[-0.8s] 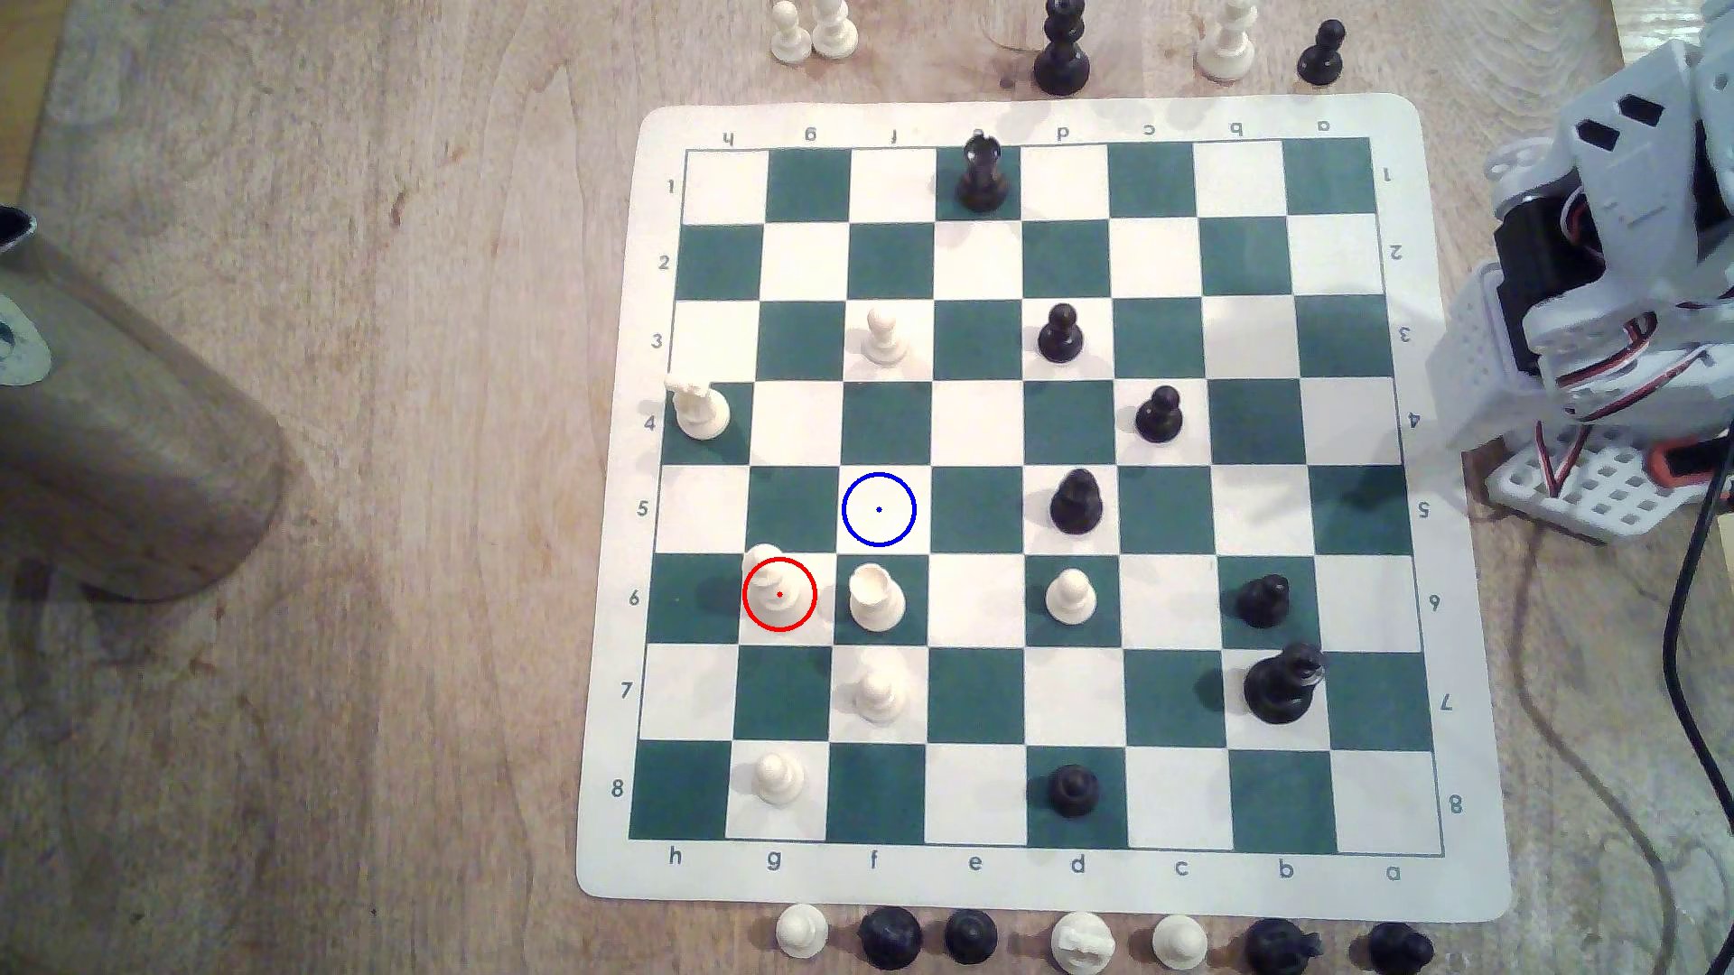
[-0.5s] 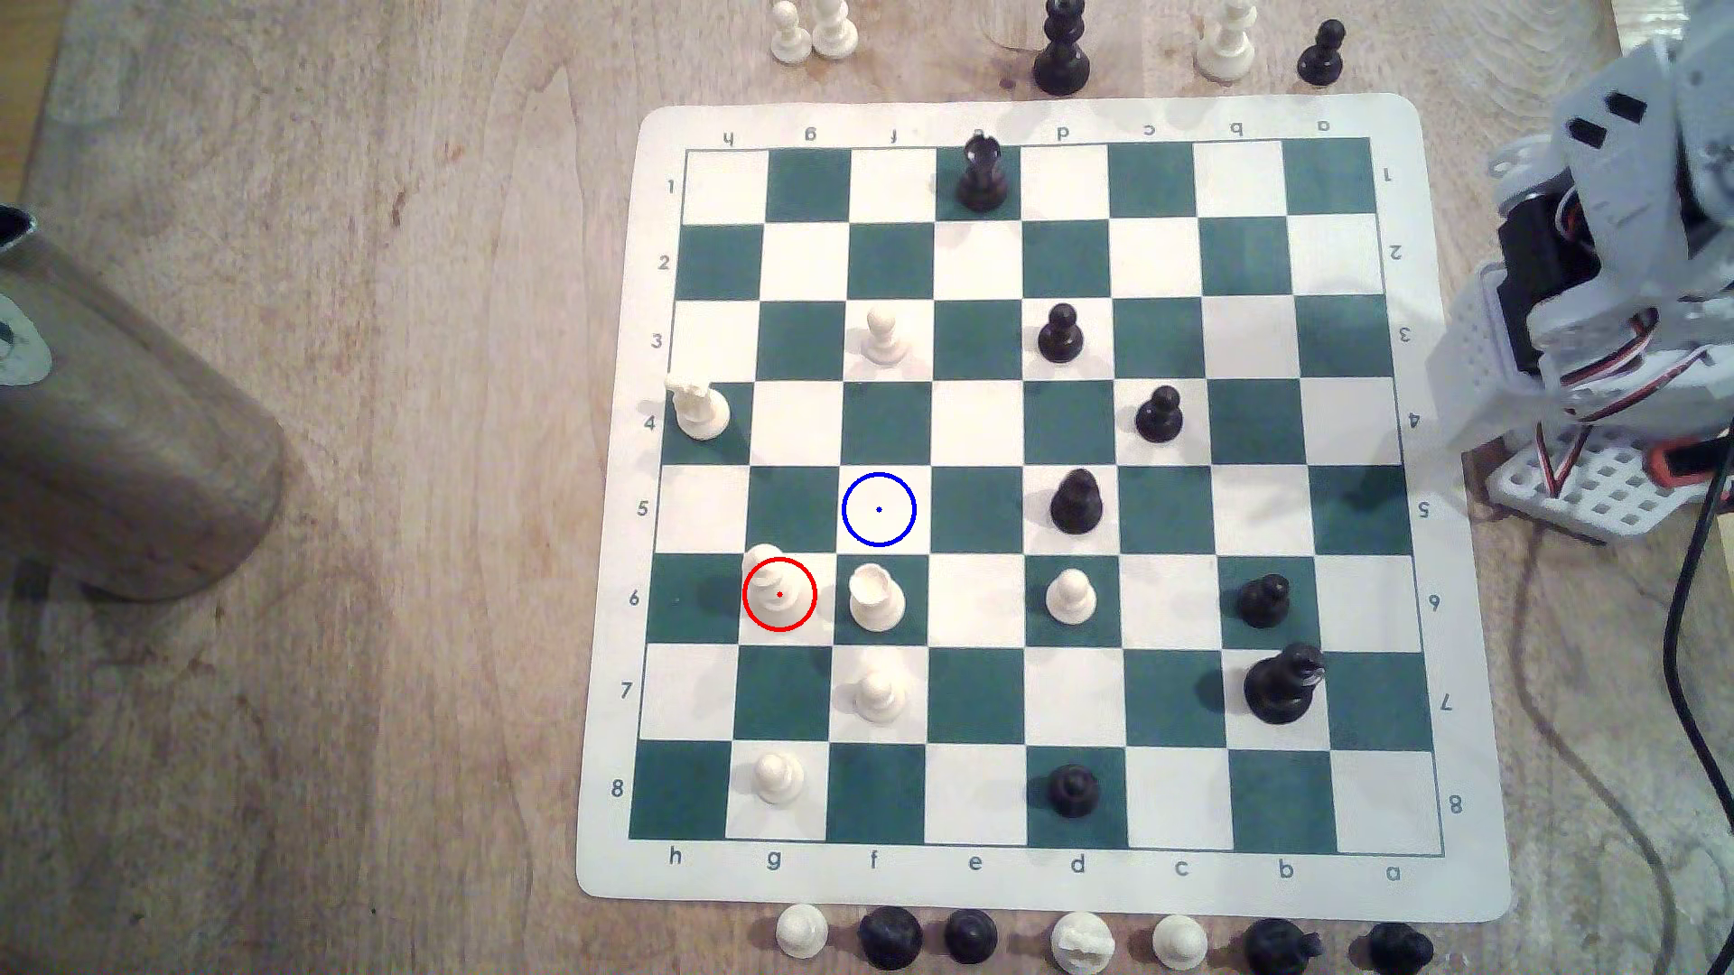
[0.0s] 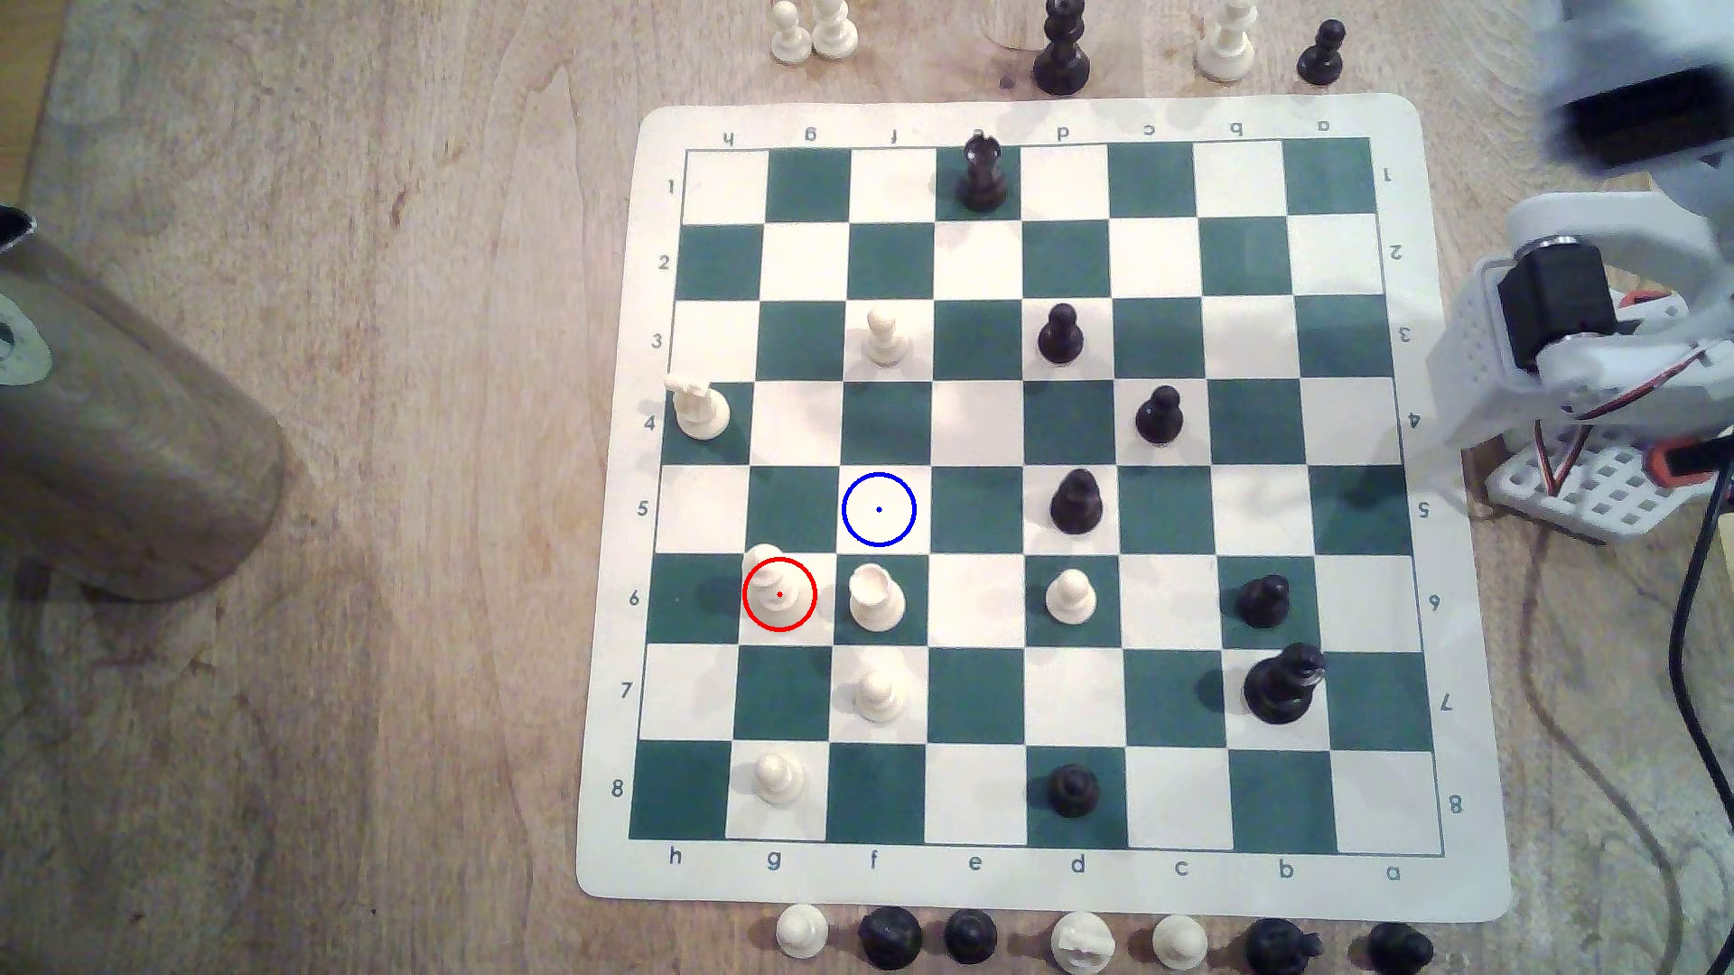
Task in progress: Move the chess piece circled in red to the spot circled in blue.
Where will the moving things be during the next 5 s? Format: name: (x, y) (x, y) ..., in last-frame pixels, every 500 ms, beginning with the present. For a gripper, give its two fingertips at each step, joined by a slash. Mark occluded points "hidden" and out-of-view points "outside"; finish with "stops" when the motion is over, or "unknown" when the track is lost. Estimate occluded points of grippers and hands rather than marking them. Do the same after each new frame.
gripper: outside (1135, 223)/(1137, 230) (1014, 457)/(1029, 487) (853, 475)/(873, 540) (772, 498)/(778, 556) (748, 525)/(753, 585) (751, 543)/(755, 594) (755, 564)/(760, 608) (760, 565)/(761, 579) (757, 566)/(760, 602) (743, 560)/(747, 602)

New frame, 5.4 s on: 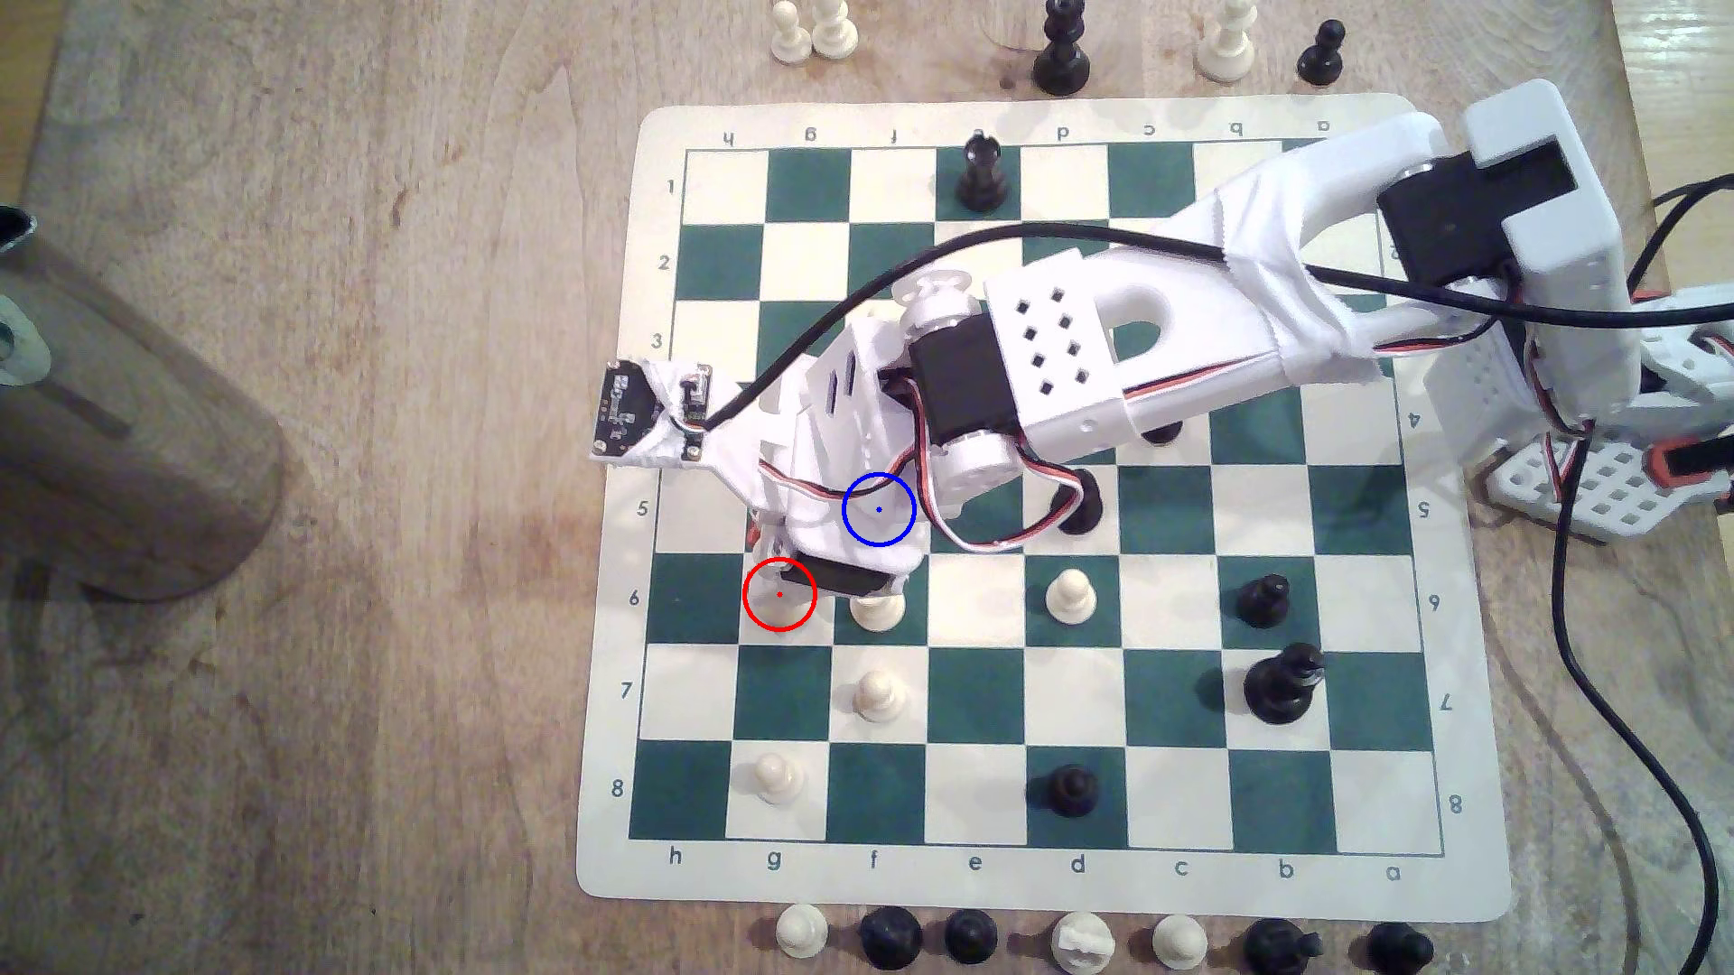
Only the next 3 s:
tall white chess piece: (775, 566) (772, 515) (876, 444) (878, 477) (878, 489) stops
gripper: (745, 562)/(746, 578) (742, 512)/(744, 530) (841, 438)/(842, 455) (840, 464)/(842, 480) (841, 468)/(844, 502) (831, 452)/(835, 498) (884, 454)/(891, 510)

